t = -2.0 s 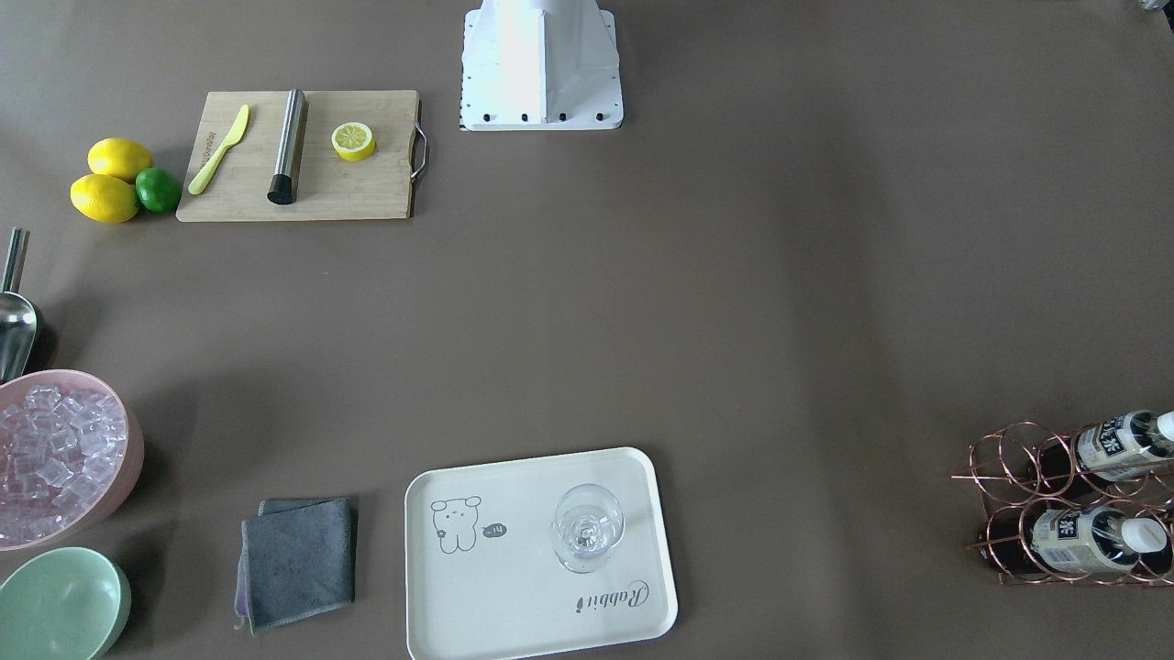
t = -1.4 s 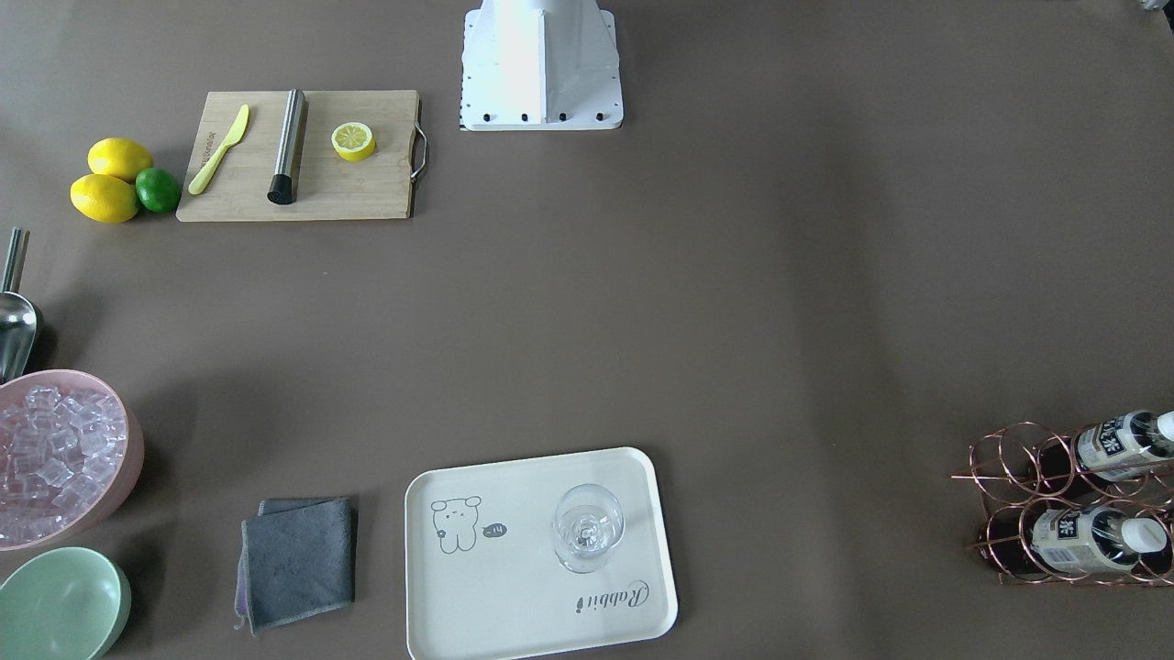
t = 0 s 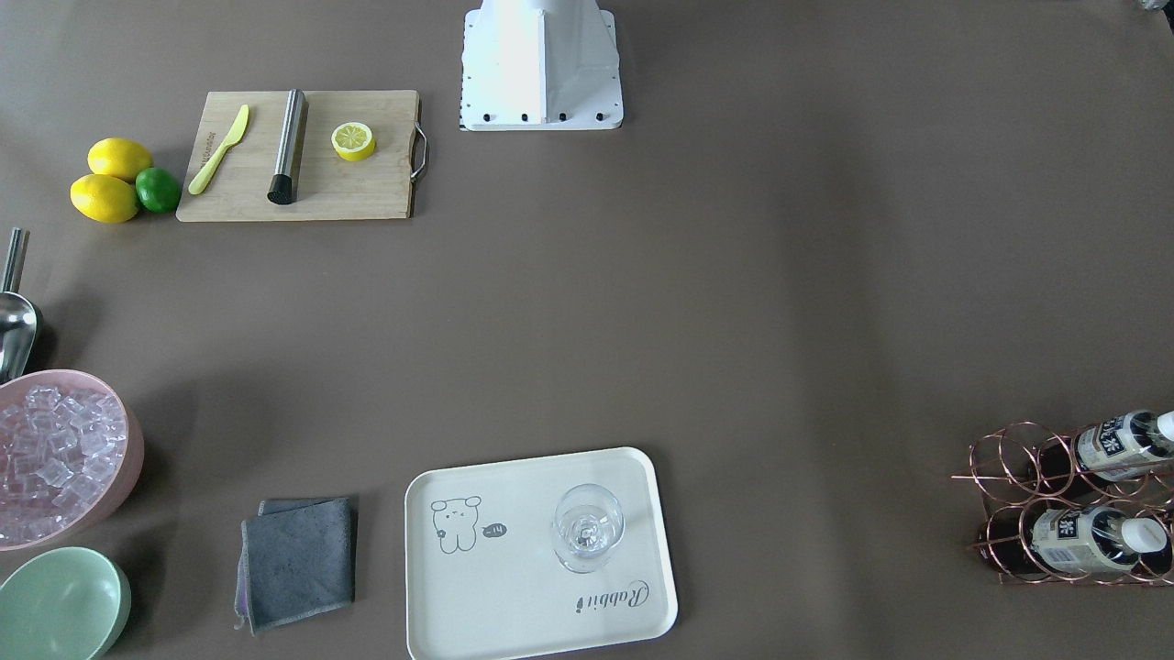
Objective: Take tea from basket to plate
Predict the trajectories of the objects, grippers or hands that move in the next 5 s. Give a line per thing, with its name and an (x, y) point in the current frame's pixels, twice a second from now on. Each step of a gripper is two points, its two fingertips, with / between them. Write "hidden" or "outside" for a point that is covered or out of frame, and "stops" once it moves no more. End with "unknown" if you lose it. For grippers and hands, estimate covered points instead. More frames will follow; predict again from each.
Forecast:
robot's right gripper: outside outside outside outside outside outside (120, 284)/(56, 343) (282, 258)/(236, 327) (337, 254)/(296, 325) (361, 279)/(324, 352) (385, 242)/(358, 317)

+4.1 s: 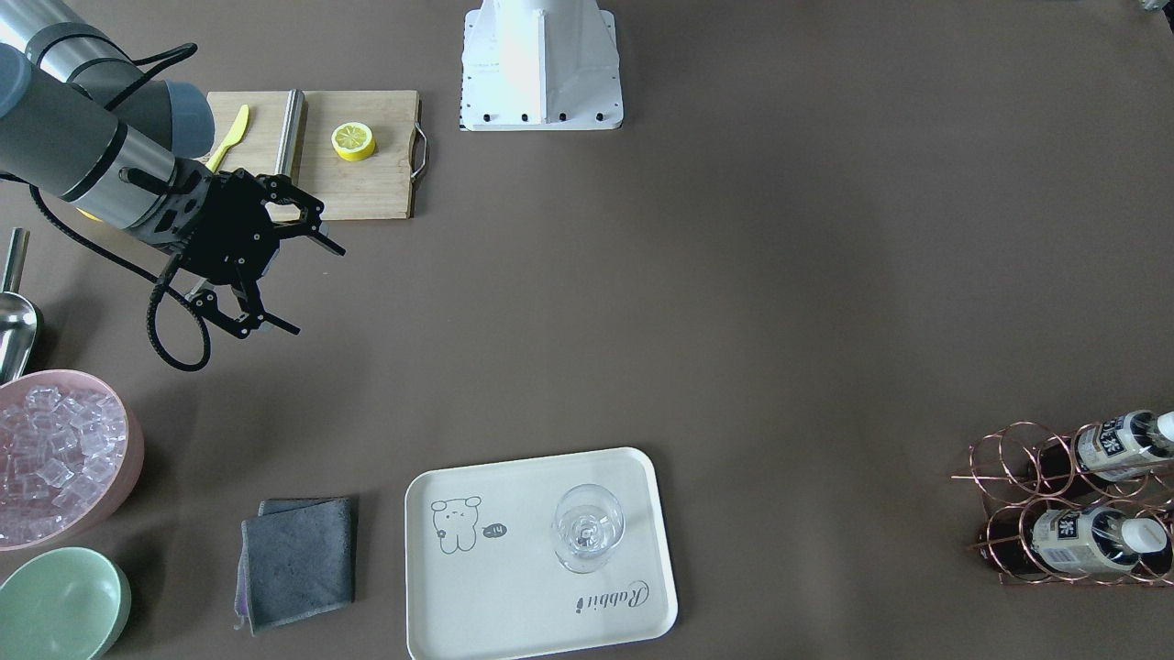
copper wire basket: (1104, 502) (1104, 502) (1104, 502) (1104, 502) (1094, 488) (1073, 459) (1052, 430) (967, 353) (828, 273) (702, 252) (575, 231)
tea bottle with white cap: (1075, 539) (1075, 539) (1075, 539) (1075, 539) (1062, 525) (1037, 495) (1011, 466) (918, 388) (772, 307) (643, 283) (513, 259)
tea bottle with white cap: (1112, 449) (1112, 449) (1112, 449) (1112, 449) (1102, 434) (1081, 403) (1060, 373) (971, 296) (829, 220) (703, 208) (577, 196)
tea bottle with white cap: hidden hidden hidden hidden hidden hidden (1143, 440) (1063, 376) (915, 295) (782, 273) (649, 251)
robot's left gripper: outside outside outside outside outside outside outside (1112, 266)/(1127, 285) (890, 177)/(901, 195) (686, 157)/(693, 174) (578, 149)/(582, 165)
robot's right gripper: (340, 257)/(299, 328) (365, 275)/(329, 350) (385, 236)/(360, 311) (395, 208)/(380, 281) (386, 211)/(372, 283) (380, 211)/(366, 283) (373, 212)/(358, 284) (371, 213)/(355, 285) stops

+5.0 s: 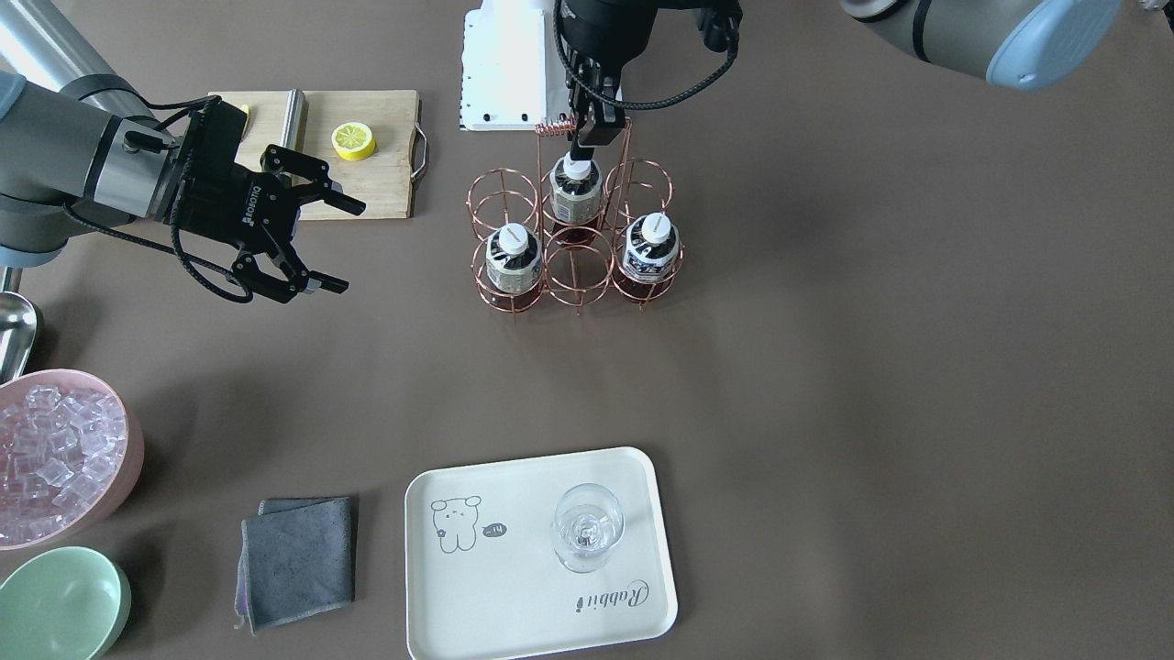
copper wire basket: (574, 231) (562, 234) (550, 236) stops
tea bottle with white cap: (512, 259) (498, 259) (485, 260) (475, 260) stops
tea bottle with white cap: (576, 196) (562, 198) (548, 199) (537, 200) stops
tea bottle with white cap: (648, 251) (634, 251) (620, 251) stops
robot's left gripper: (578, 149)/(581, 165) (547, 146)/(549, 162) (532, 147)/(535, 162) stops
robot's right gripper: (364, 214)/(348, 286) (364, 214)/(348, 286) (365, 213)/(349, 285) (367, 207)/(353, 278) (374, 202)/(362, 272) (388, 201)/(376, 270) (433, 181)/(422, 248) (462, 176)/(452, 242) (477, 203)/(465, 268) (490, 213)/(482, 260) (493, 218)/(489, 242)

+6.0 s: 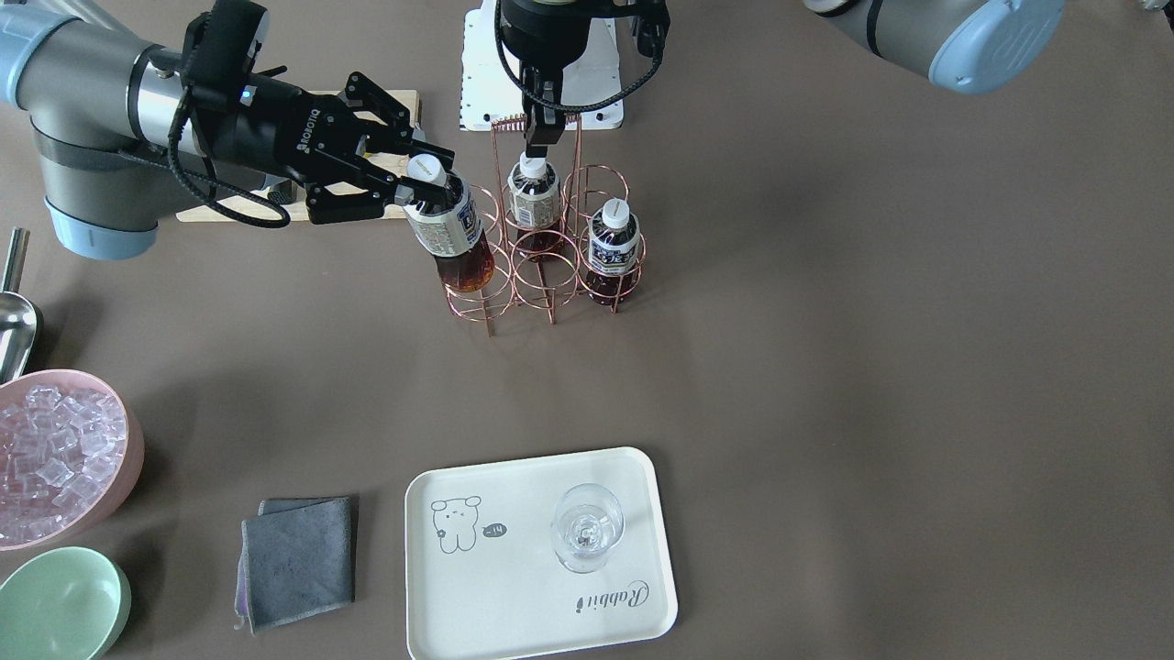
copper wire basket: (541, 238) (539, 239) (542, 242) (586, 256) (748, 310) (910, 365) (1046, 443) (1105, 488) stops
tea bottle with white cap: (449, 227) (405, 349) (366, 467) (371, 546) (401, 536) (432, 527) (448, 525) stops
tea bottle with white cap: (534, 200) (537, 200) (544, 201) (591, 218) (754, 270) (917, 323) (1061, 400) (1125, 444) (1124, 442) stops
tea bottle with white cap: (613, 247) (614, 253) (620, 261) (670, 280) (839, 344) (1008, 407) hidden hidden hidden hidden hidden
robot's left gripper: (533, 146)/(535, 161) (533, 146)/(536, 161) (550, 147)/(553, 162) (613, 139)/(618, 156) (733, 180)/(736, 198) (994, 261)/(1002, 282) outside outside outside outside outside
robot's right gripper: (452, 164)/(444, 195) (402, 229)/(387, 262) (378, 433)/(354, 464) (383, 528)/(353, 556) (425, 531)/(395, 555) (446, 513)/(417, 535) (452, 505)/(421, 529) (465, 476)/(386, 537) (428, 487)/(349, 558) (376, 499)/(303, 561) (272, 466)/(194, 514)

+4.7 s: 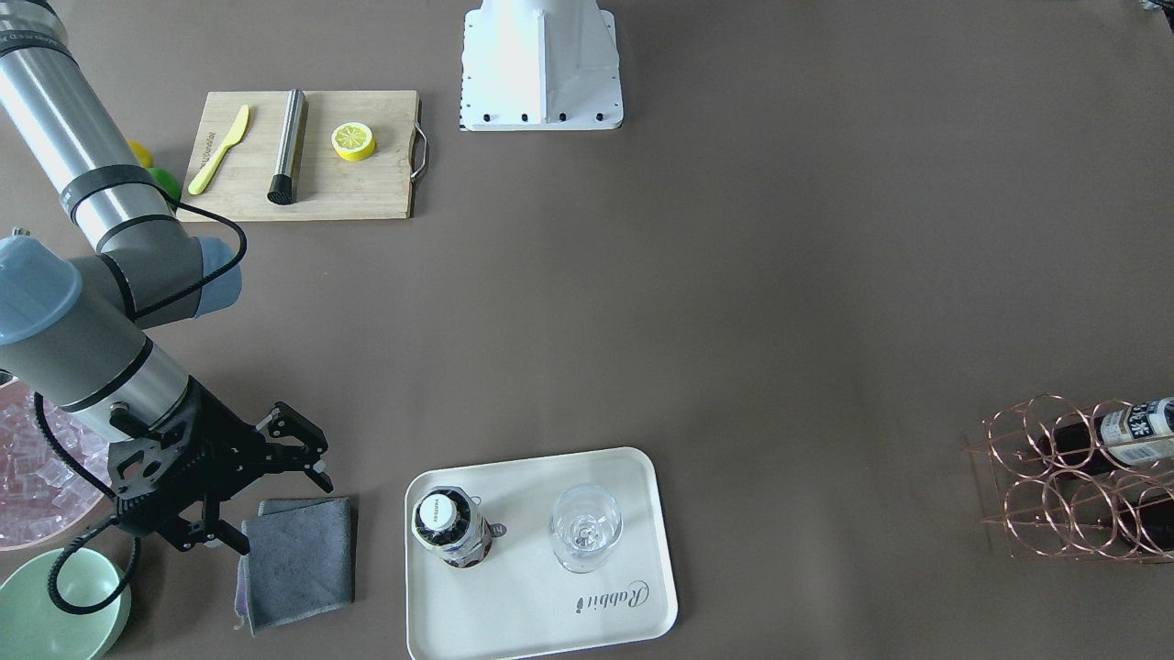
robot's right gripper: (332, 490)/(257, 546) (209, 437)/(128, 480) (59, 366)/outside outside outside outside outside outside outside stops

